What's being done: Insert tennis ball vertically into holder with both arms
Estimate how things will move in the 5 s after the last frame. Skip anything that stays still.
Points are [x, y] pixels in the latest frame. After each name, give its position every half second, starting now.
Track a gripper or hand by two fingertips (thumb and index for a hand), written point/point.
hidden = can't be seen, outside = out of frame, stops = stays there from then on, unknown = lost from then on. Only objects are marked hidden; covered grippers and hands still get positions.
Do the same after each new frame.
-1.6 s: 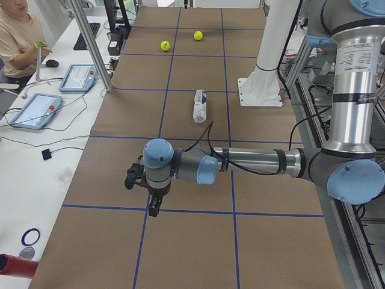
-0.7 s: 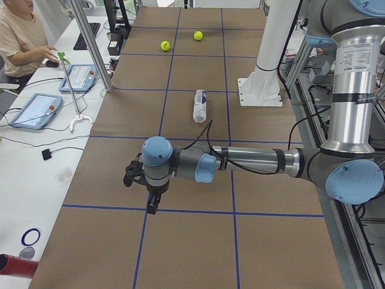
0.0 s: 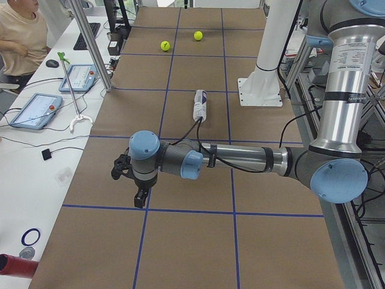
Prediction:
hand on the left: [25, 51]/[26, 56] [25, 53]/[27, 58] [25, 55]/[27, 59] [24, 57]/[27, 62] [23, 63]/[26, 67] [21, 66]/[24, 70] [20, 65]/[22, 69] stops
robot's left gripper: [143, 204]/[151, 184] [130, 182]/[142, 164] [126, 136]/[143, 127] [136, 97]/[153, 94] [160, 89]/[176, 87] [178, 86]/[193, 86] [189, 88]/[203, 90] [190, 92]/[203, 93] [190, 91]/[204, 93] [190, 85]/[204, 87] [191, 88]/[205, 89]

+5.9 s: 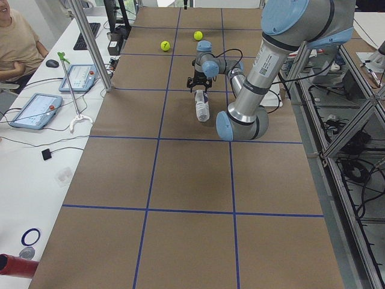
clear tennis ball can: [202, 105] [202, 106] [203, 106] [202, 105] [199, 94] [196, 84] [192, 76] [186, 72] [179, 69] [179, 69] [182, 71]
hand on the left: [21, 64]/[24, 67] [23, 62]/[26, 66] [25, 61]/[29, 65] [27, 60]/[31, 63] [26, 59]/[30, 63] [25, 58]/[29, 62] [25, 58]/[28, 62] outside outside outside [15, 98]/[13, 105]
robot's left gripper: [192, 92]/[205, 93] [196, 94]/[209, 93] [196, 97]/[209, 96] [196, 99]/[208, 98] [196, 96]/[207, 96] [192, 82]/[204, 81] [184, 58]/[196, 57] [177, 46]/[189, 44] [170, 50]/[182, 47] [170, 54]/[182, 50] [174, 60]/[185, 56]

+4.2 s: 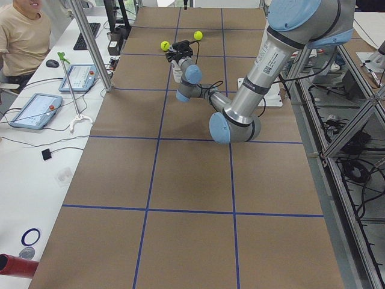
clear tennis ball can: [177, 67] [180, 70] [183, 72] [184, 73] stops
robot's left gripper: [169, 50]/[181, 47] [172, 55]/[183, 52] [174, 61]/[186, 56] [174, 63]/[186, 60] [177, 65]/[188, 61] stops
robot's right gripper: [187, 11]/[187, 6] [187, 10]/[187, 6] [187, 10]/[187, 6] [187, 10]/[187, 6] [187, 10]/[187, 6] [187, 10]/[187, 6] [186, 13]/[187, 9] [192, 22]/[193, 17] [197, 32]/[198, 26] [198, 37]/[198, 30] [199, 39]/[199, 34]

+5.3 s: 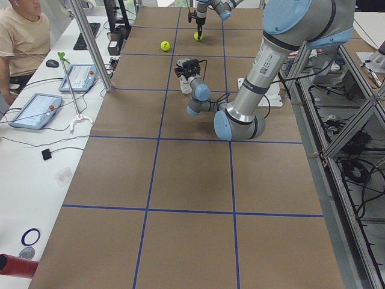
yellow tennis ball: [198, 36] [190, 34] [181, 33] [174, 34] [176, 42] [178, 51] [180, 57] [182, 60] stops
robot's right gripper: [200, 40]/[199, 35] [192, 34]/[192, 31] [178, 28]/[180, 25] [172, 37]/[176, 34] [172, 48]/[176, 45] [176, 56]/[180, 52] [177, 56]/[182, 51] [179, 55]/[185, 49] [179, 54]/[185, 47] [170, 42]/[172, 34] [157, 30]/[157, 23]

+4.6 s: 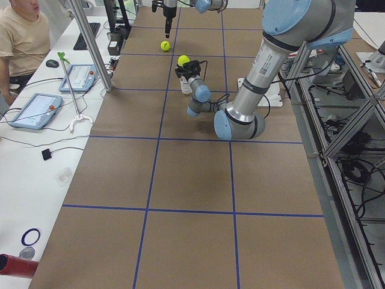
yellow tennis ball: [165, 46] [165, 46] [165, 46] [164, 45] [164, 44] [163, 43] [164, 39] [167, 34] [172, 33] [177, 34] [182, 36]
hand on the left: [16, 98]/[14, 104] [16, 98]/[14, 104] [16, 98]/[14, 104] [16, 98]/[14, 104] [16, 98]/[14, 104] [16, 98]/[14, 104] [15, 98]/[13, 105] [15, 98]/[12, 105] [20, 67]/[20, 72] [26, 30]/[30, 32] [28, 11]/[33, 11]
robot's right gripper: [167, 39]/[169, 31] [154, 31]/[154, 24] [155, 36]/[153, 29] [164, 44]/[162, 38] [169, 49]/[167, 43] [168, 48]/[166, 44] [165, 43]/[164, 40] [169, 37]/[170, 34] [175, 35]/[176, 33] [180, 35]/[182, 32] [183, 39]/[185, 36]

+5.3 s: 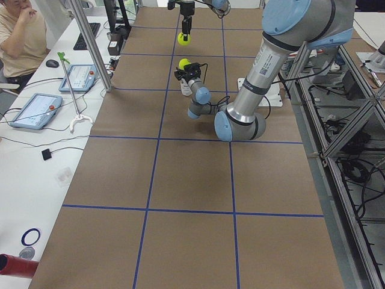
yellow tennis ball: [185, 65] [185, 65] [185, 66] [185, 69] [186, 76] [186, 83] [187, 87] stops
yellow tennis ball: [183, 39] [182, 47] [182, 54] [184, 59] [184, 61] [184, 62] [184, 63] [185, 64] [186, 67] [186, 74] [186, 78]
hand on the left: [26, 9]/[32, 9] [28, 10]/[34, 10] [30, 12]/[35, 11] [30, 12]/[35, 11] [30, 12]/[35, 12] [30, 13]/[35, 12] [27, 12]/[32, 11] [20, 10]/[25, 8] [18, 9]/[23, 7] [20, 9]/[25, 8] [21, 10]/[26, 8]
robot's right gripper: [185, 42]/[187, 39] [184, 50]/[186, 46] [183, 58]/[185, 53] [185, 63]/[187, 58] [186, 64]/[188, 58] [186, 63]/[189, 56] [186, 60]/[188, 54] [185, 57]/[185, 55] [183, 60]/[183, 60] [183, 62]/[183, 62] [179, 51]/[180, 47]

